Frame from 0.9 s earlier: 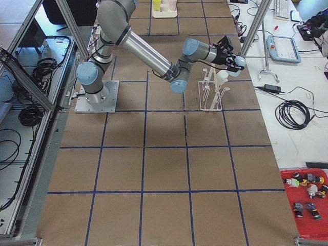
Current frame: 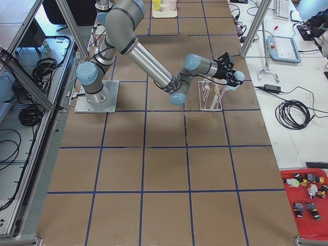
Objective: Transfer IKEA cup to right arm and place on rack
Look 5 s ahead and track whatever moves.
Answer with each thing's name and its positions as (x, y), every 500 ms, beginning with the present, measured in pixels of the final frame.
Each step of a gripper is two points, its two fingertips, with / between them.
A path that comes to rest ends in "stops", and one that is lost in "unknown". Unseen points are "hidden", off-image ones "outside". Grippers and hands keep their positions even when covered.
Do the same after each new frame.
light blue cup: (236, 80) (232, 84) (227, 90) (224, 93) stops
robot's right gripper: (239, 75)/(243, 83) (235, 79)/(238, 87) (232, 78)/(236, 90) (234, 73)/(237, 85) (233, 60)/(236, 72) (217, 51)/(220, 63) (195, 45)/(196, 57) (176, 35)/(176, 46) (166, 32)/(164, 42) (164, 33)/(162, 43) (163, 30)/(162, 41)

